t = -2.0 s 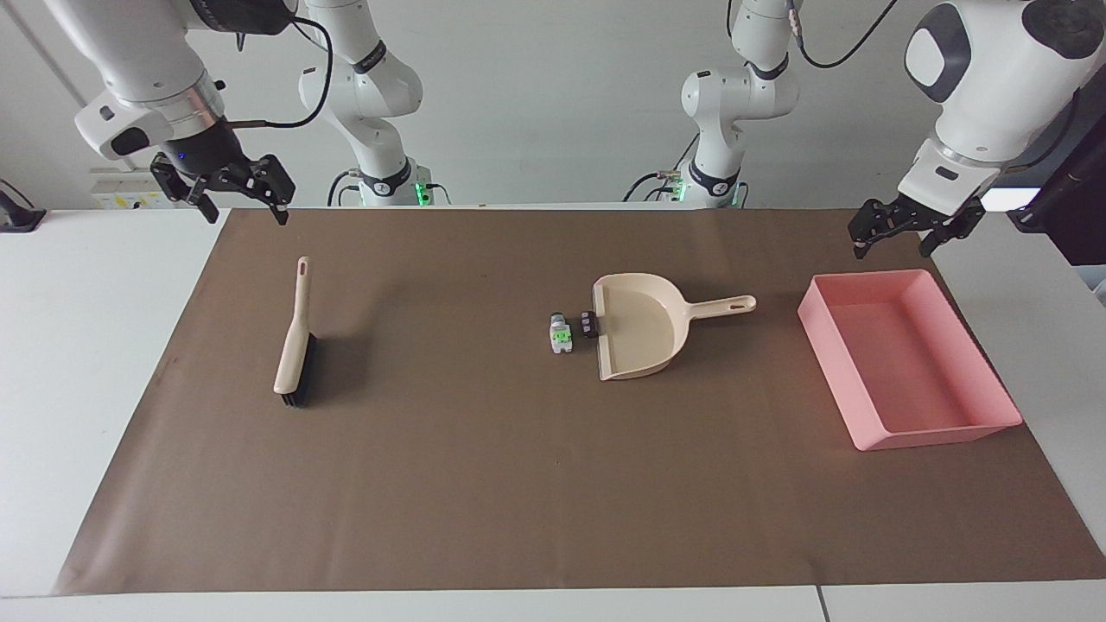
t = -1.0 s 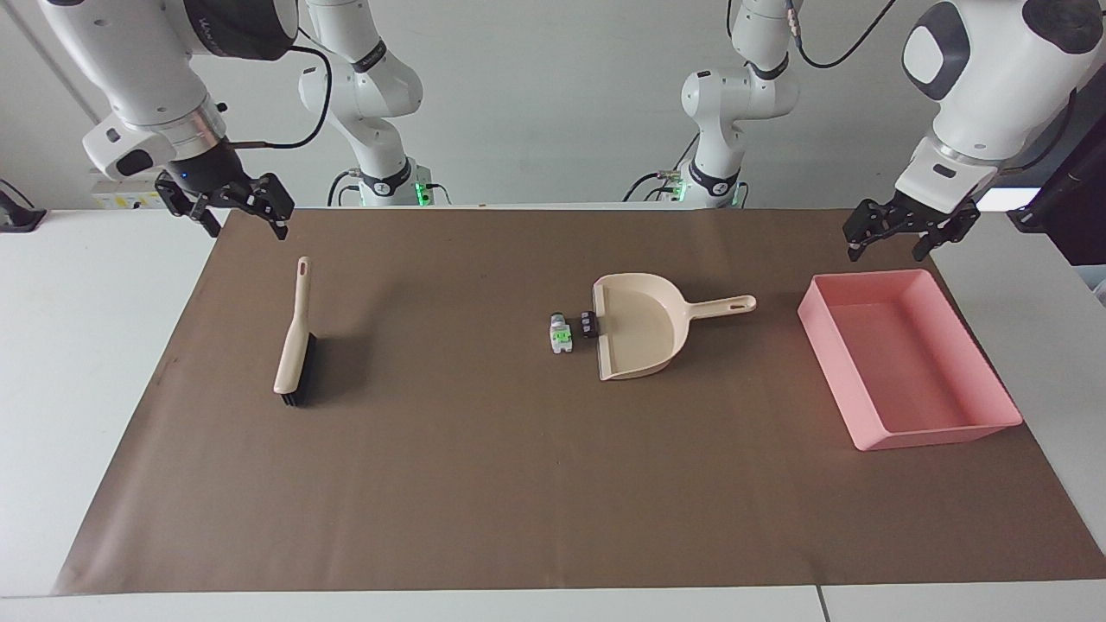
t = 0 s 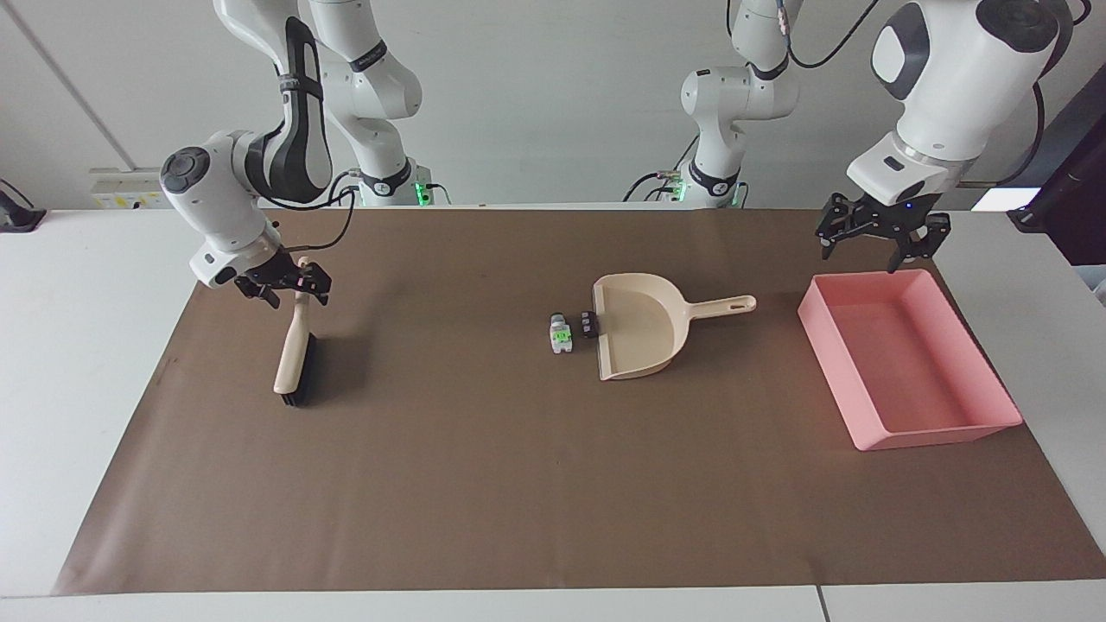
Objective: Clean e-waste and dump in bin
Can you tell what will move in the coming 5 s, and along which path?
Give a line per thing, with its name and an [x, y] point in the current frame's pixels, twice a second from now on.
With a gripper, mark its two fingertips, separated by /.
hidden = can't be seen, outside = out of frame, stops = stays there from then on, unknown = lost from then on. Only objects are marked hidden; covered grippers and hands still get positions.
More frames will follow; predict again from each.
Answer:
beige hand brush: [297, 342] [297, 342] [297, 342] [302, 341] [302, 331] [386, 312] [455, 297] [508, 292] [538, 291] [590, 286] [611, 270]
grey and green push-button switch: [560, 333] [560, 333] [560, 333] [560, 333] [560, 333] [560, 333] [560, 333] [563, 333] [572, 332] [615, 330] [639, 330]
small black electronic component: [588, 323] [588, 323] [588, 323] [588, 323] [588, 323] [586, 325] [584, 325] [585, 325] [587, 325] [636, 309] [663, 301]
robot's left gripper: [834, 254]/[895, 264] [804, 267]/[852, 298] [750, 284]/[775, 322] [716, 294]/[730, 328] [706, 295]/[718, 326] [709, 305]/[713, 317] [716, 302]/[720, 314] [724, 302]/[727, 315] [721, 306]/[724, 319] stops
robot's right gripper: [278, 306]/[324, 303] [283, 307]/[325, 301] [289, 307]/[324, 302] [301, 306]/[314, 304] [298, 295]/[310, 293] [379, 270]/[392, 270] [458, 254]/[470, 254] [496, 261]/[508, 261] [521, 263]/[532, 261] [589, 256]/[600, 254] [604, 243]/[615, 240]

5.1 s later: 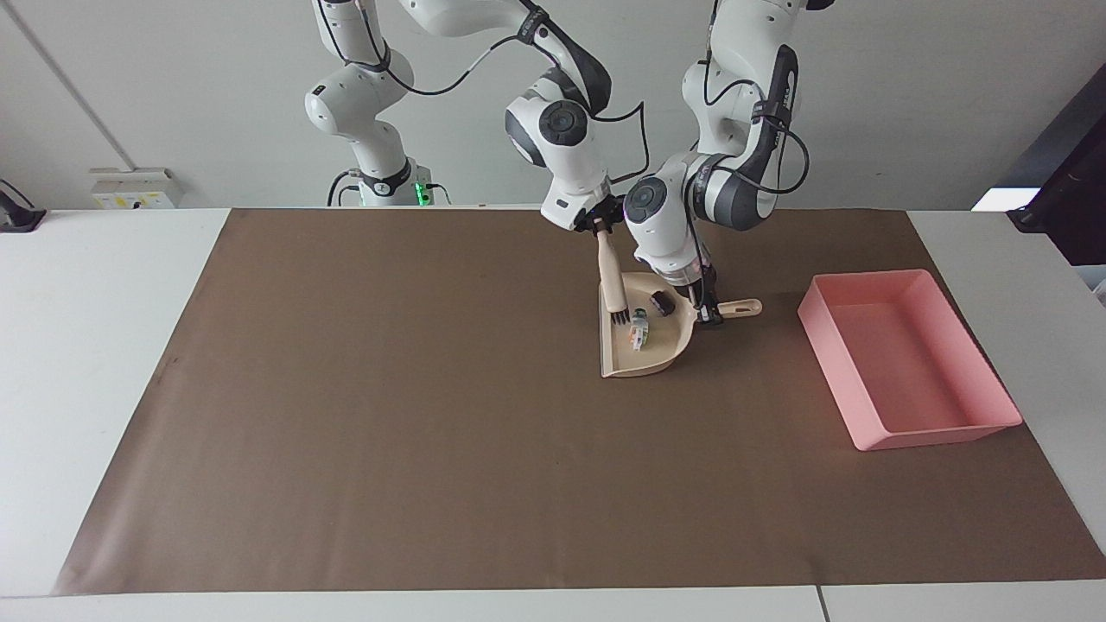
beige hand brush: [610, 266] [539, 253] [382, 285] [297, 315] [280, 331] [284, 338] [290, 340] stops
beige dustpan: [653, 321] [654, 323] [677, 319] [744, 304] [821, 298] [894, 296] [937, 306] [956, 321] [956, 326] [965, 316] [980, 316]
grey and green push-button switch: [639, 330] [640, 330] [661, 326] [727, 311] [812, 303] [888, 302] [931, 313] [932, 349] [893, 399] stops
small black electronic component: [662, 302] [664, 304] [685, 300] [747, 286] [821, 278] [893, 273] [934, 281] [917, 307] [847, 342] stops
robot's left gripper: [716, 309]/[718, 322] [717, 315]/[719, 328] [741, 316]/[743, 330] [802, 307]/[805, 321] [897, 297]/[902, 312] [983, 280]/[991, 295] [1042, 268]/[1052, 284] [1041, 271]/[1053, 286] [1043, 264]/[1056, 278] [1051, 248]/[1064, 263] [1067, 243]/[1081, 257]
robot's right gripper: [598, 234]/[609, 231] [528, 217]/[541, 216] [374, 238]/[388, 238] [288, 272]/[302, 271] [280, 293]/[294, 292] [285, 302]/[299, 301] [289, 304]/[303, 304] [291, 304]/[304, 304] [289, 304]/[308, 303] [272, 302]/[319, 299] [272, 302]/[319, 299]

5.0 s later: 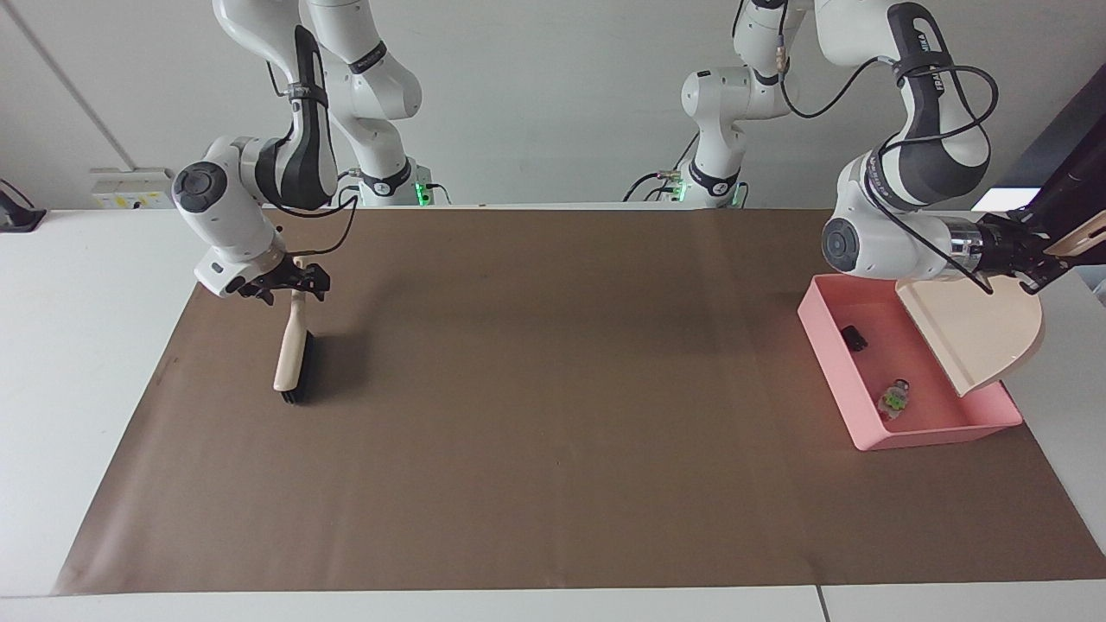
beige dustpan: [980, 316] [990, 309] [975, 301] [887, 301] [782, 306] [697, 324] [665, 332] stops
robot's left gripper: [1066, 243]/[1080, 257] [1075, 236]/[1089, 251] [1069, 226]/[1082, 242] [977, 250]/[986, 266] [856, 284]/[861, 300] [764, 312]/[766, 326] [727, 320]/[729, 334] [720, 314]/[725, 333] [775, 289]/[804, 324] [804, 290]/[853, 313] [816, 289]/[871, 297]
robot's right gripper: [272, 302]/[320, 299] [243, 305]/[297, 305] [218, 243]/[280, 251] [208, 206]/[271, 214] [226, 212]/[288, 219] stops

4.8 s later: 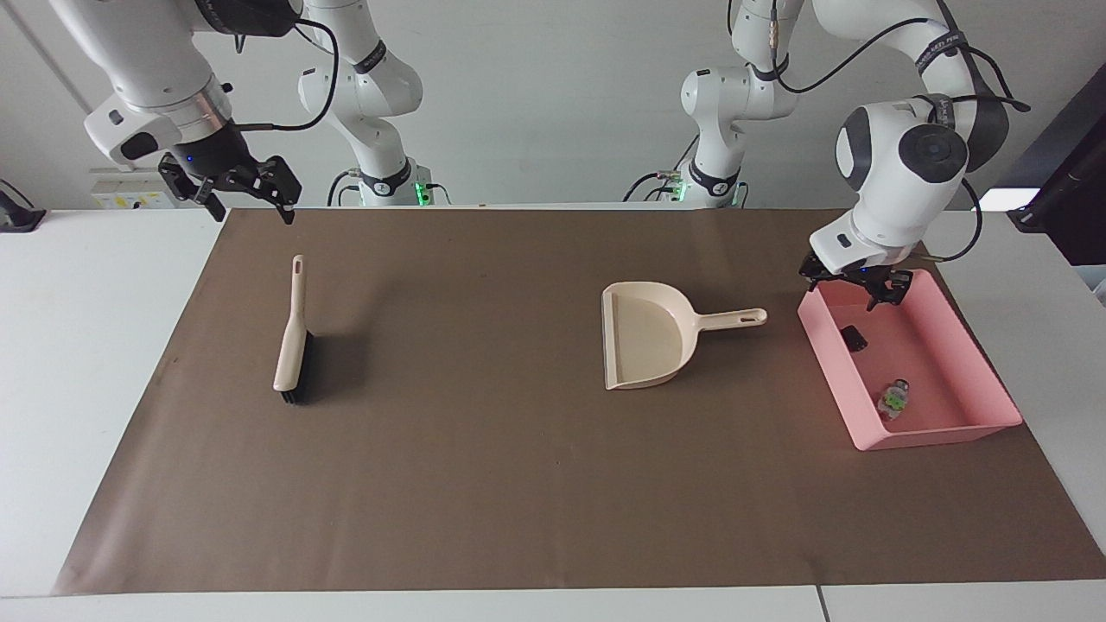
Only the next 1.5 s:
robot's left gripper: [817, 288]/[872, 304] [822, 287]/[876, 289] [846, 255]/[901, 253] [852, 246]/[905, 242]

